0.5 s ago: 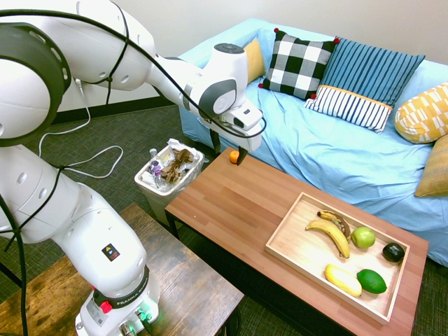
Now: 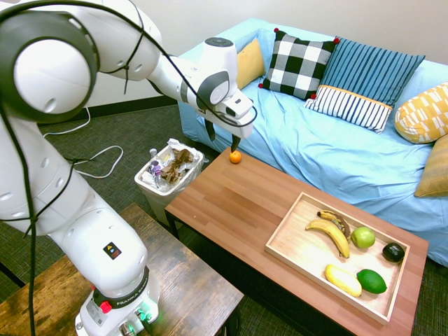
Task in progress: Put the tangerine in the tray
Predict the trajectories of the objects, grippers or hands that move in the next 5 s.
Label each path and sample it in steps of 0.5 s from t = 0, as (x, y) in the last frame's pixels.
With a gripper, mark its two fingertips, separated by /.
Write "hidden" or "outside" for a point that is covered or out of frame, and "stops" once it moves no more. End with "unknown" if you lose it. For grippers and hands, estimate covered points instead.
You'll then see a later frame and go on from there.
orange tangerine: (235, 157) (235, 157) (235, 157) (235, 157) (235, 157) (236, 154) (254, 152) (297, 178) (308, 222) (307, 228) (305, 235)
gripper: (234, 149)/(216, 138) (239, 141)/(224, 132) (244, 150)/(230, 141) (244, 160)/(232, 152) (244, 163)/(232, 154) (242, 161)/(232, 154) (254, 145)/(248, 140) (307, 184)/(300, 177) (312, 234)/(307, 225) (308, 243)/(303, 234) (310, 244)/(303, 232)

